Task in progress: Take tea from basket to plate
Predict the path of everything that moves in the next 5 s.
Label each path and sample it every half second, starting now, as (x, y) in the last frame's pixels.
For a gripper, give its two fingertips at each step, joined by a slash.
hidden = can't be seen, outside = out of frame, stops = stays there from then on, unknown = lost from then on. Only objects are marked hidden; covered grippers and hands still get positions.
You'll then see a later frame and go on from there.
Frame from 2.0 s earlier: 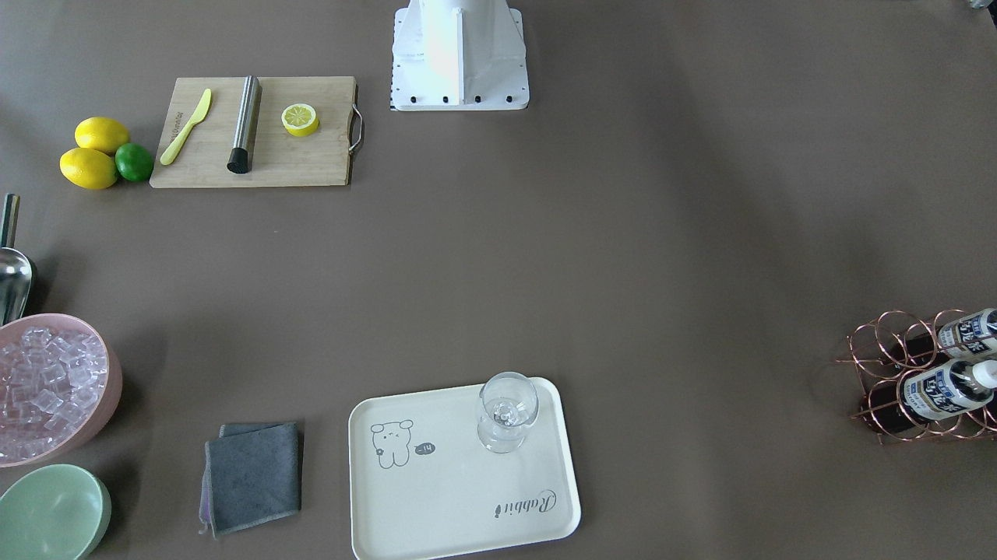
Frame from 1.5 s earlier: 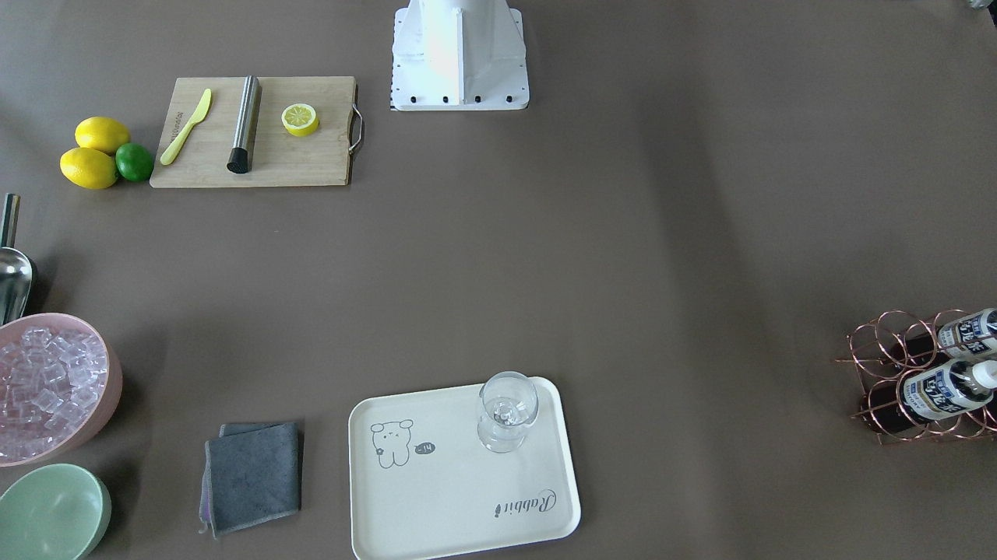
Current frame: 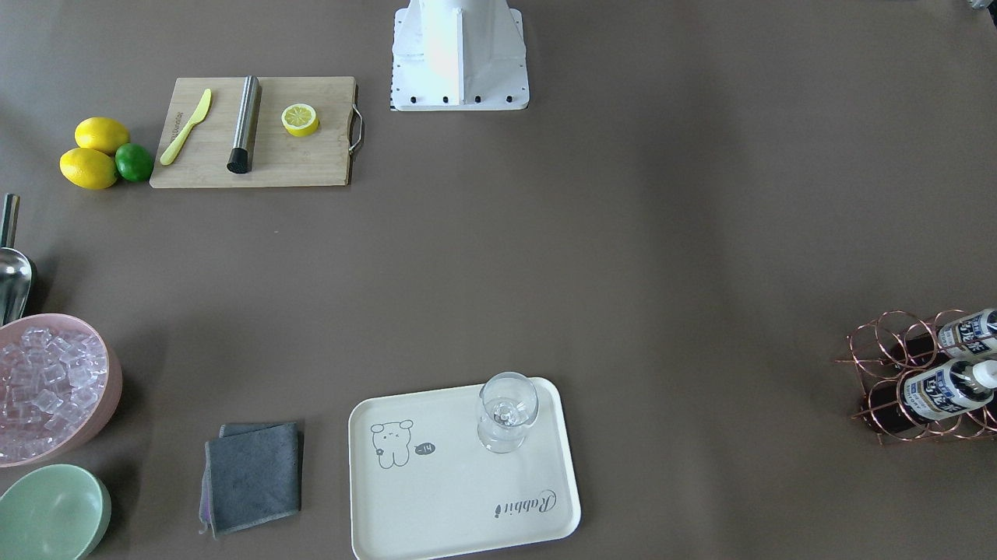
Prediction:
copper wire basket: (950, 373) (950, 373) (950, 373) (950, 373) (950, 373) (950, 373) (950, 373) (950, 373) (949, 370) (946, 358) (942, 346)
white-capped tea bottle: (961, 338) (961, 338) (961, 338) (961, 338) (961, 338) (961, 338) (961, 338) (961, 338) (960, 334) (956, 323) (952, 311)

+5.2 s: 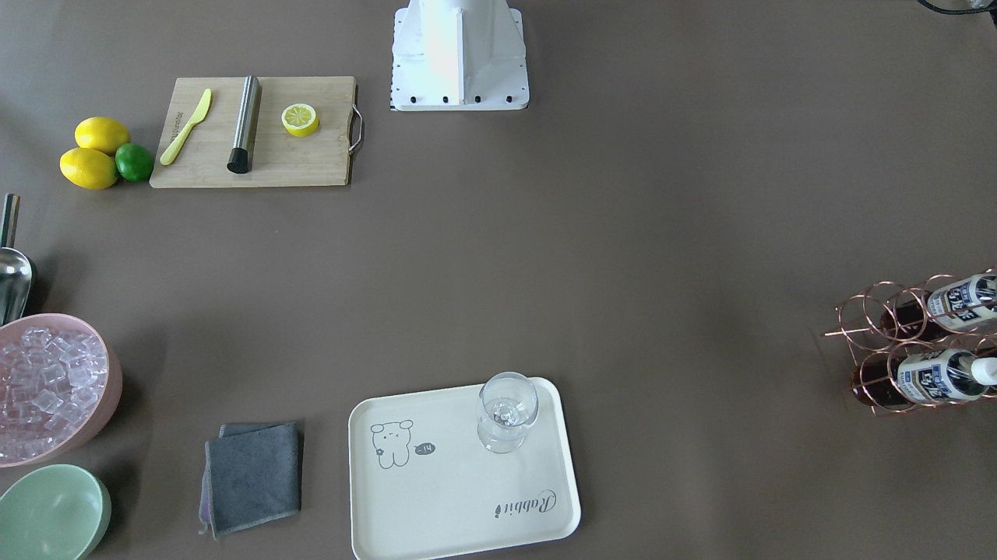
copper wire basket: (941, 341) (800, 282) (664, 229) (568, 199) (538, 199) (507, 199) (479, 197) (458, 192) (474, 199) (461, 196) (461, 196)
white-capped tea bottle: (925, 376) (772, 319) (621, 265) (512, 231) (479, 230) (447, 228) (418, 224) (400, 217) (415, 224) (402, 216) (402, 216)
white-capped tea bottle: (950, 306) (806, 249) (667, 197) (569, 167) (537, 169) (505, 170) (477, 169) (458, 164) (474, 171) (463, 168) (463, 168)
white-capped tea bottle: hidden hidden (741, 254) (638, 225) (603, 223) (568, 222) (538, 221) (520, 221) (534, 226) (520, 226) (520, 226)
robot's left gripper: outside (821, 181)/(829, 196) (615, 127)/(620, 142) (518, 95)/(521, 110) (475, 93)/(477, 106) (471, 113)/(472, 126) (466, 125)/(468, 138) stops
robot's right gripper: outside outside outside outside outside outside outside (32, 221)/outside (121, 196)/(73, 250) (226, 176)/(191, 234) (328, 150)/(299, 208)

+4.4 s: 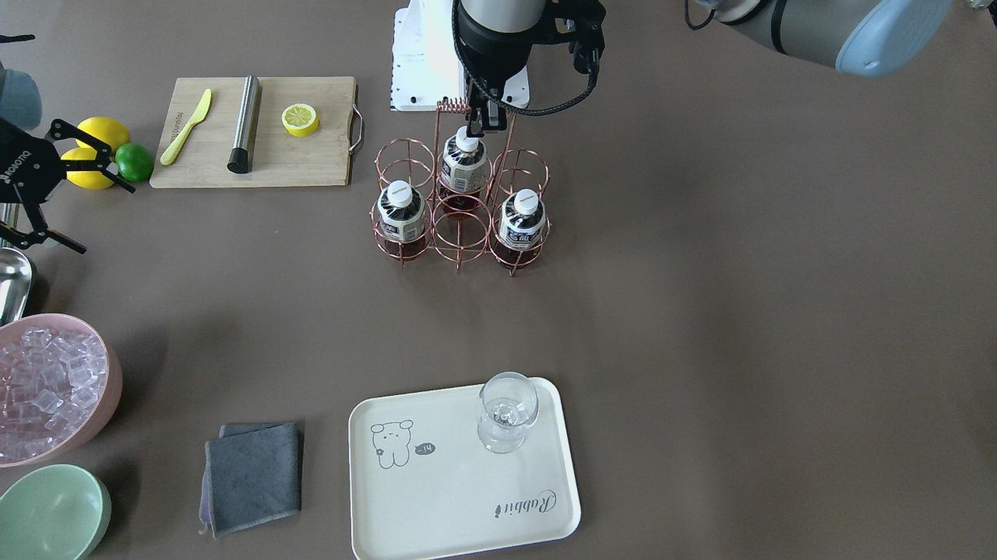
white-capped tea bottle: (402, 216) (402, 216) (405, 218) (411, 222) (417, 225) (418, 225) (416, 224) (413, 225) (409, 230) (405, 233) (388, 237)
robot's right gripper: (202, 182)/(165, 239) (315, 153)/(286, 211) (362, 142)/(333, 200) (396, 147)/(365, 203) (414, 153)/(381, 205) (419, 158)/(386, 209) (438, 169)/(402, 219) (437, 183)/(401, 230) (426, 211)/(411, 230) (421, 210)/(407, 228) (416, 173)/(401, 191)

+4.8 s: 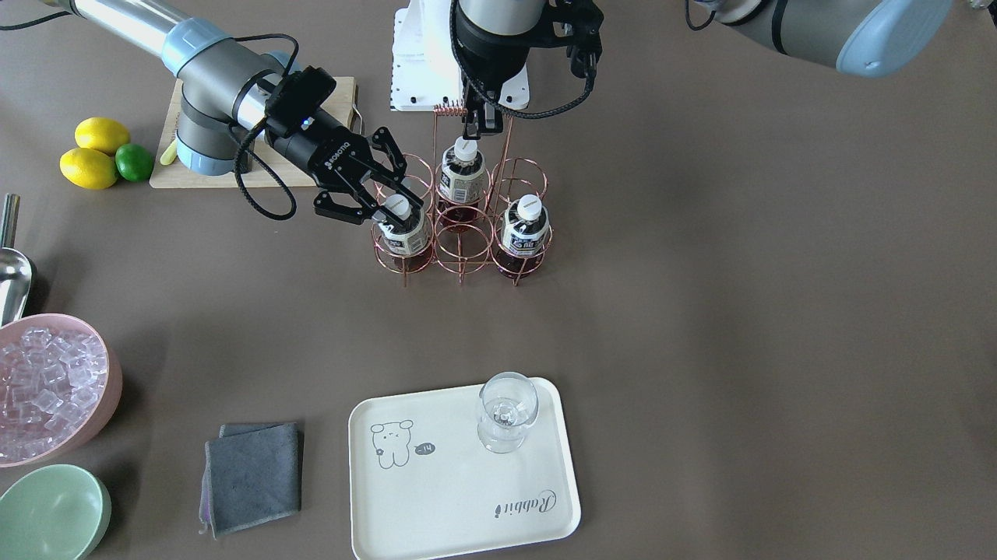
copper wire basket: (463, 205) (483, 213) (503, 220) (530, 231) (661, 283) (792, 336) (869, 374) (942, 411) (961, 438) stops
white-capped tea bottle: (402, 230) (368, 246) (334, 262) (305, 283) (340, 373) (375, 464) (384, 455) (391, 439) stops
white-capped tea bottle: (461, 177) (482, 184) (504, 190) (532, 200) (666, 253) (800, 306) (884, 342) (965, 377) (981, 405) stops
white-capped tea bottle: (523, 232) (548, 240) (572, 248) (604, 259) (743, 317) (882, 376) hidden hidden hidden hidden hidden
robot's left gripper: (468, 131)/(469, 145) (468, 131)/(469, 144) (478, 134)/(480, 147) (580, 151)/(585, 165) (746, 204)/(752, 219) (904, 274)/(912, 291) outside outside outside outside outside
robot's right gripper: (419, 196)/(404, 214) (402, 148)/(386, 169) (335, 171)/(315, 193) (319, 271)/(295, 293) (350, 416)/(323, 439) (388, 466)/(360, 487) (400, 439)/(375, 457) (399, 424)/(375, 441) (411, 411)/(375, 437) (429, 370)/(365, 420) (390, 316)/(330, 368)

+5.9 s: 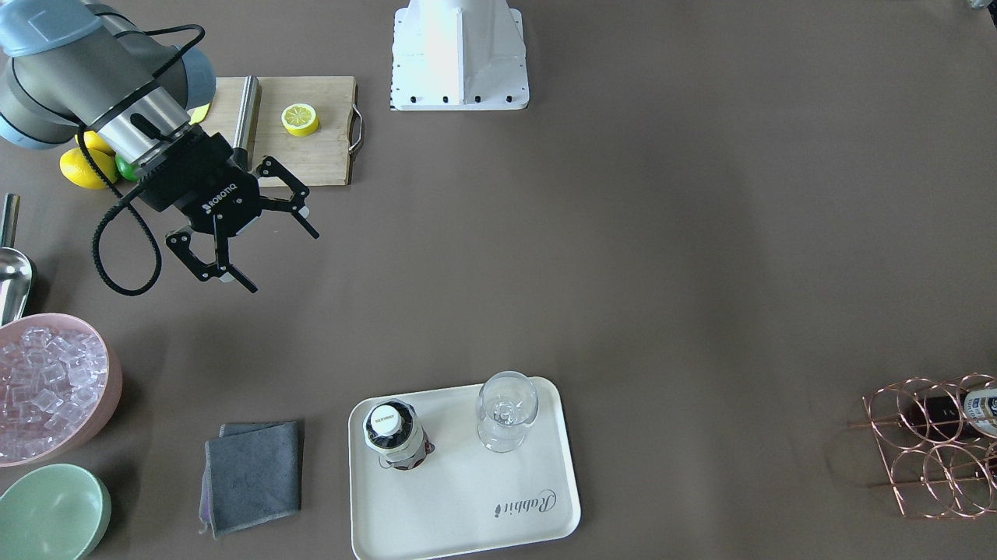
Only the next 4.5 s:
robot's right gripper: (261, 232)/(207, 276) (152, 237)/(93, 264) outside outside outside outside outside stops

